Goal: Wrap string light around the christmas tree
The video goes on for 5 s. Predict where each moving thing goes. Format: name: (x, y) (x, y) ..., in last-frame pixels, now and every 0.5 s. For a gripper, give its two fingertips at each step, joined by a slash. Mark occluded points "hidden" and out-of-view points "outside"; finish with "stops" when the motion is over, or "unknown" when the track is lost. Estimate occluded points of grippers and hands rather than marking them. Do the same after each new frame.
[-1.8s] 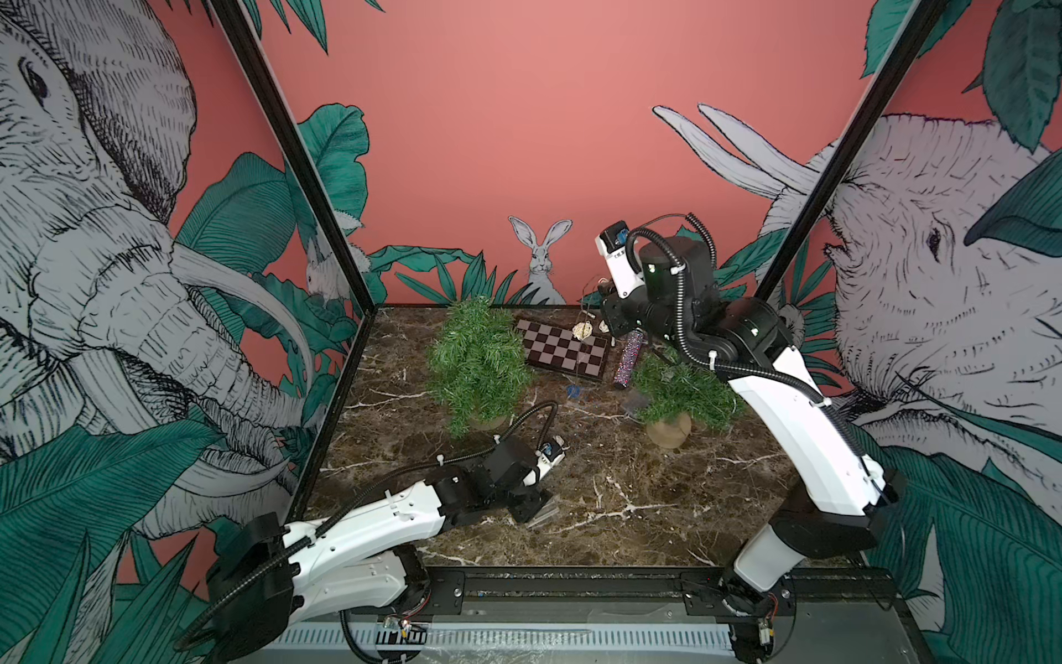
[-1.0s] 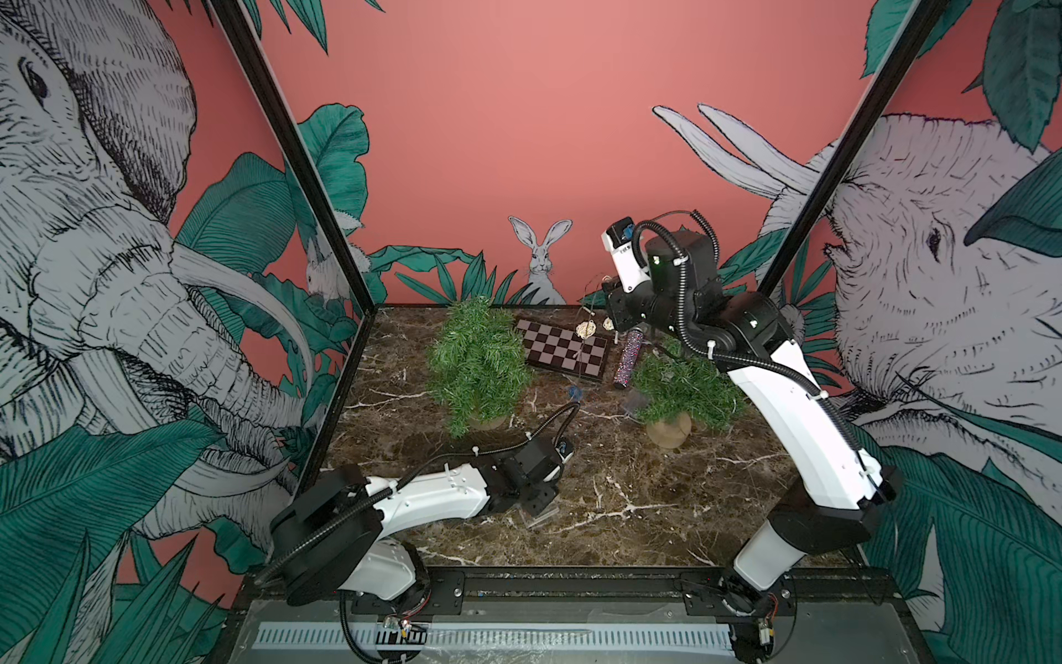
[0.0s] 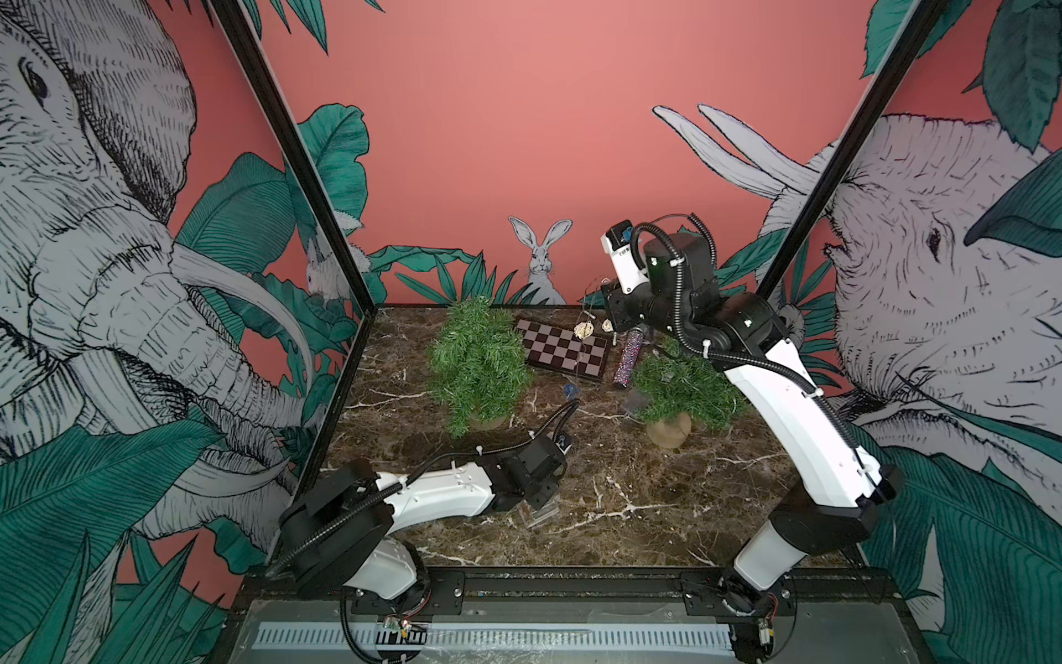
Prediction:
string light with white and blue balls: (574, 385) (574, 380) (552, 367) (535, 357) (497, 341) (517, 297) (536, 273) (516, 266) (510, 267) (520, 288) (522, 286)
robot's left gripper: (538, 469)/(550, 480) (541, 476)/(541, 476) (510, 440)/(511, 440) (464, 413)/(464, 413) (409, 378)/(409, 378) (419, 343)/(419, 343) (424, 291)/(425, 291) (401, 277)/(401, 277) (403, 301)/(403, 301) (433, 326)/(433, 326) (431, 305)/(431, 305)
robot's right gripper: (603, 288)/(609, 285) (607, 287)/(613, 284) (596, 254)/(602, 252) (601, 228)/(607, 226) (591, 213)/(597, 211) (620, 179)/(627, 178) (645, 168)/(651, 168) (638, 181)/(644, 181) (633, 189)/(638, 190) (630, 204)/(635, 204) (630, 206)/(636, 206)

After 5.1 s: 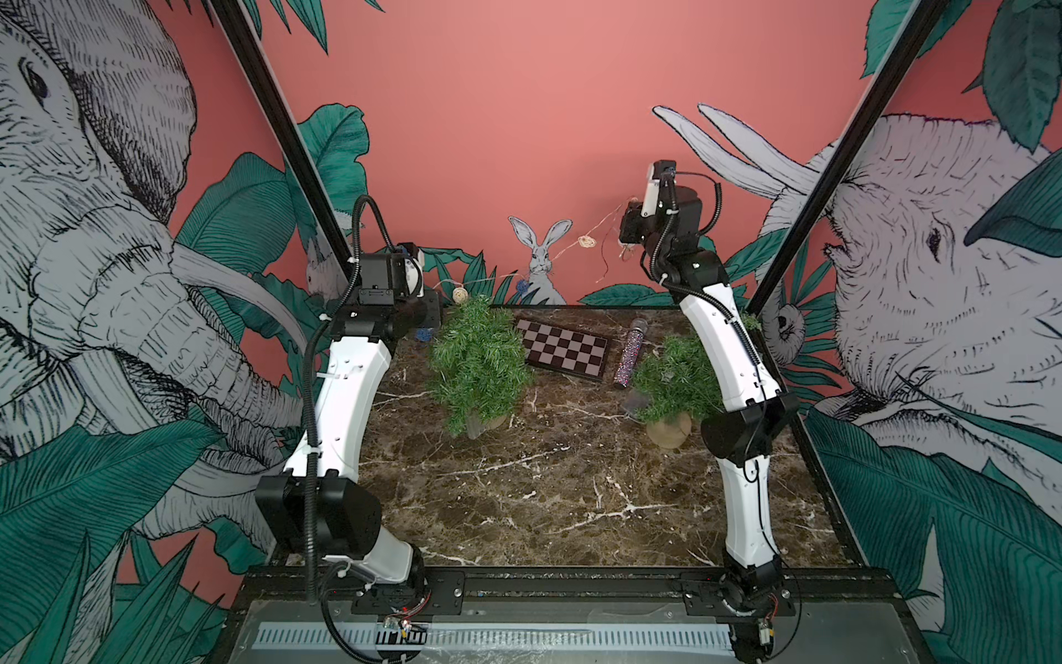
string light with white and blue balls: (523, 286) (521, 300) (517, 314) (513, 327) (505, 346) (496, 364) (489, 370) (499, 375) (504, 383) stops
robot's left gripper: (433, 304)/(433, 304) (444, 317)/(444, 317) (446, 336)/(446, 336) (436, 338)/(448, 337) (425, 337)/(444, 336) (414, 340)/(439, 340) (397, 337)/(425, 337) (463, 368)/(489, 378) (520, 388)/(544, 402) (535, 369)/(559, 383) (556, 376)/(556, 376)
robot's right gripper: (631, 204)/(636, 205) (623, 225)/(628, 225) (634, 237)/(639, 237) (615, 261)/(620, 261) (623, 292)/(629, 290) (588, 353)/(593, 350) (579, 353)/(584, 352) (568, 360)/(572, 359) (560, 367)/(564, 366) stops

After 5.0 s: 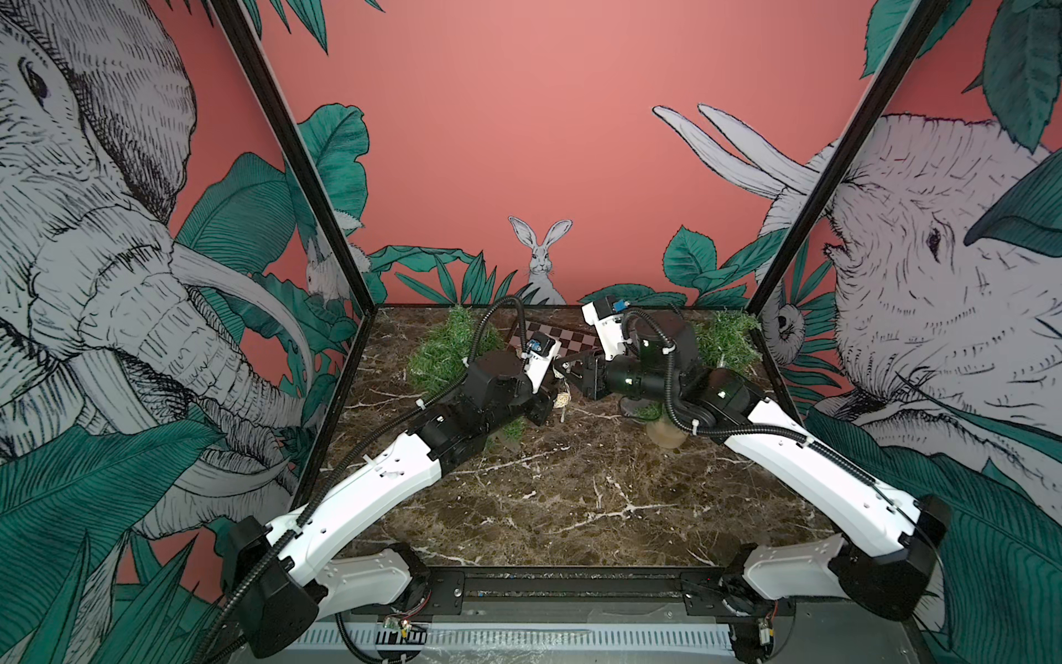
string light with white and blue balls: (506, 385) (504, 388) (493, 397) (484, 400) (482, 401) (481, 402) (482, 402) (483, 402) (484, 402) (480, 402) (465, 400)
robot's left gripper: (556, 376)/(556, 376) (546, 412)/(546, 412) (510, 436)/(510, 436) (493, 433)/(493, 433) (486, 434)/(487, 434) (485, 433)/(485, 433) (487, 435)/(487, 435) (489, 435)/(489, 435) (486, 432)/(486, 432) (468, 429)/(468, 429) (390, 394)/(390, 394)
robot's right gripper: (555, 365)/(558, 364) (554, 361)/(564, 359) (546, 361)/(563, 360) (540, 420)/(554, 418) (522, 419)/(535, 420) (517, 412)/(528, 414) (516, 415)/(529, 418) (515, 412)/(527, 414) (532, 417)/(532, 417) (552, 393)/(552, 393) (495, 404)/(495, 404)

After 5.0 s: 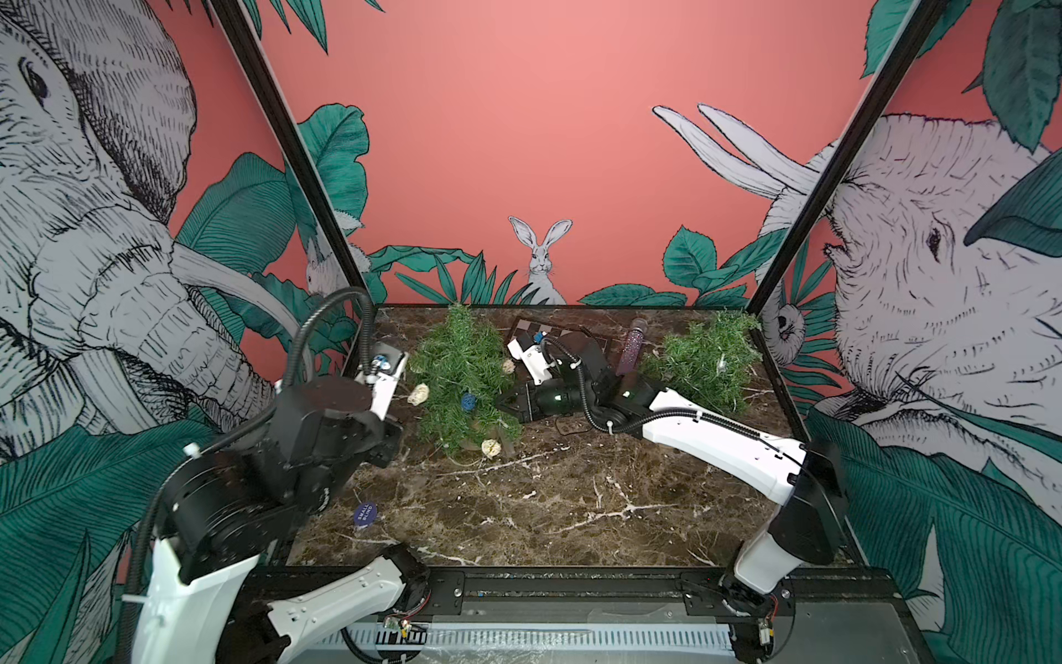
string light with white and blue balls: (465, 400) (455, 395) (448, 387) (449, 376) (456, 366) (459, 362) stops
robot's left gripper: (390, 394)/(390, 394) (342, 375)/(342, 375) (318, 318)/(318, 318) (356, 280)/(357, 280) (417, 238)/(418, 238) (488, 234)/(488, 234) (503, 236)/(503, 236) (509, 243)/(509, 243) (481, 252)/(493, 257) (461, 276)/(476, 281) (417, 280)/(440, 283)
robot's right gripper: (495, 404)/(495, 404) (482, 400)/(486, 400) (514, 388)/(525, 387) (514, 329)/(526, 327) (498, 313)/(515, 307) (493, 294)/(513, 282) (490, 285)/(511, 274) (503, 276)/(506, 274) (537, 268)/(537, 268) (544, 260)/(544, 260) (566, 275)/(566, 275)

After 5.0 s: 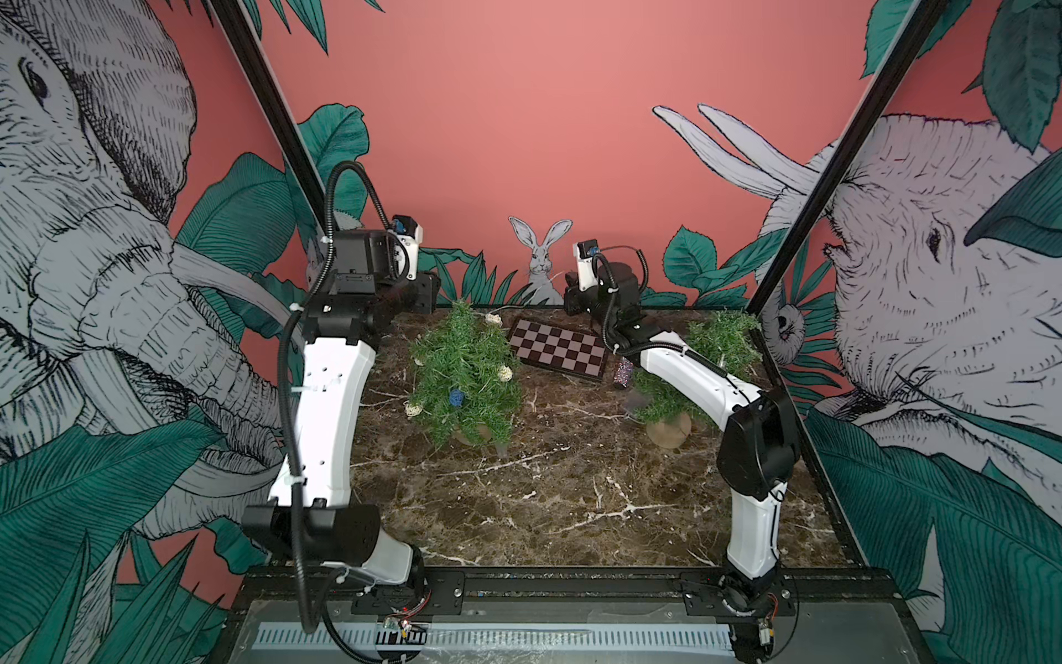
robot's left gripper: (417, 280)/(440, 283) (426, 313)/(454, 316) (444, 320)/(468, 323) (446, 328)/(469, 332) (447, 330)/(469, 335) (448, 331)/(470, 336) (448, 332)/(470, 337) (449, 336)/(470, 341) (422, 339)/(448, 343) (457, 344)/(474, 350) (468, 326)/(468, 326)
robot's right gripper: (566, 275)/(566, 275) (561, 330)/(561, 330) (541, 383)/(541, 383) (539, 348)/(539, 348) (530, 293)/(530, 293) (521, 253)/(521, 252) (519, 245)/(519, 245) (504, 345)/(504, 345) (484, 351)/(484, 351) (474, 347)/(474, 347) (475, 341)/(481, 335)

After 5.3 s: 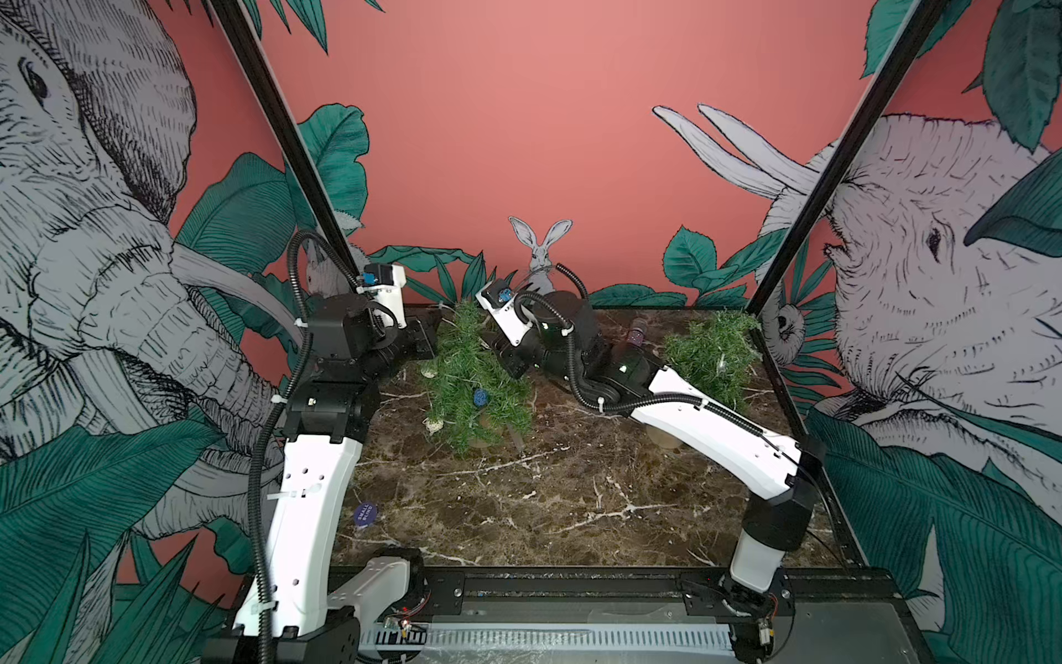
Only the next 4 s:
robot's left gripper: (439, 313)/(439, 313) (422, 345)/(423, 344) (407, 350)/(423, 342) (348, 377)/(375, 369) (364, 419)/(388, 410) (402, 418)/(426, 413) (394, 410)/(422, 404) (400, 405)/(428, 401) (407, 400)/(447, 400)
robot's right gripper: (479, 335)/(495, 319) (507, 345)/(523, 331) (515, 351)/(530, 338) (587, 399)/(590, 397) (678, 465)/(678, 465) (740, 443)/(749, 449) (745, 412)/(763, 421) (729, 389)/(748, 395) (709, 405)/(734, 411)

